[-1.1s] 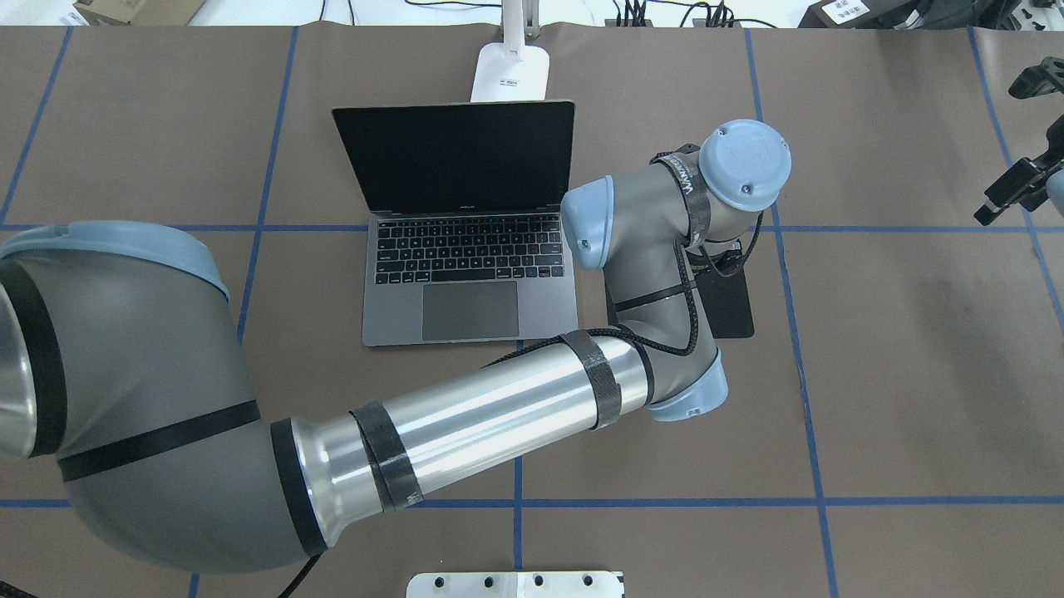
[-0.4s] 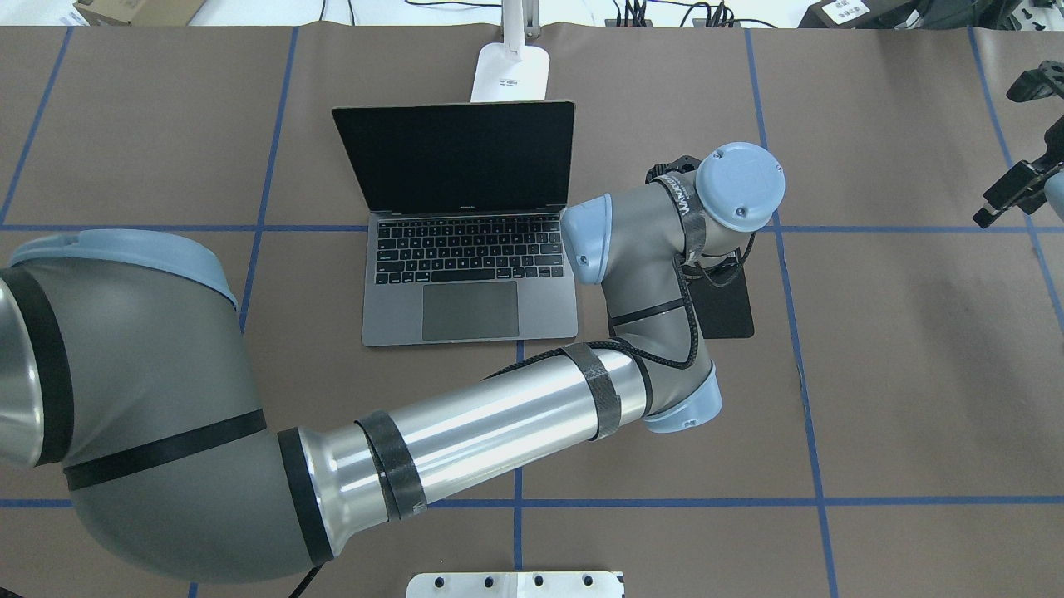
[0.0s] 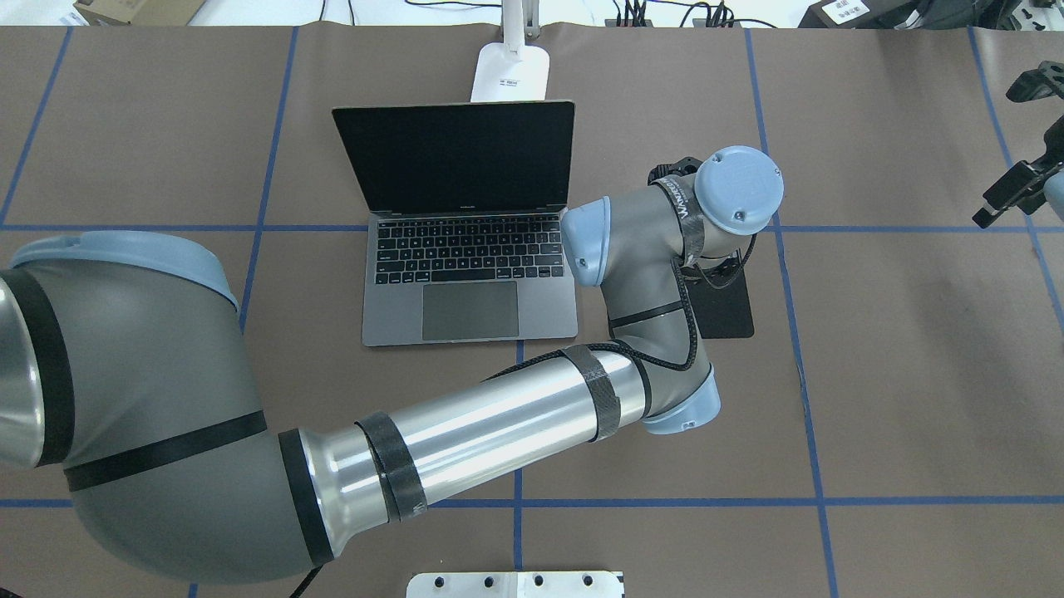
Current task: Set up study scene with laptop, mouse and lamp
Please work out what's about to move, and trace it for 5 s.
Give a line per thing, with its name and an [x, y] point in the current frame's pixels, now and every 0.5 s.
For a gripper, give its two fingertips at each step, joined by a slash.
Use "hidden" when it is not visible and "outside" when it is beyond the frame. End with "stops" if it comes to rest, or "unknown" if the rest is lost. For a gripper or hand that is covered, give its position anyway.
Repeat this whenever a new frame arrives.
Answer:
robot's left gripper: [636, 263]/[690, 263] [620, 244]/[683, 242] [457, 245]/[522, 248] [244, 225]/[306, 240] [37, 181]/[94, 202] outside outside outside stops
robot's right gripper: [969, 218]/[1011, 207] [967, 216]/[1009, 205] [969, 210]/[1011, 199] [1011, 202]/[1059, 192] [1039, 208]/outside [1037, 206]/outside [1031, 202]/outside [1007, 208]/[1060, 205] [1006, 180]/[1060, 175] [1009, 167]/[1062, 161] [1008, 164]/[1062, 159]

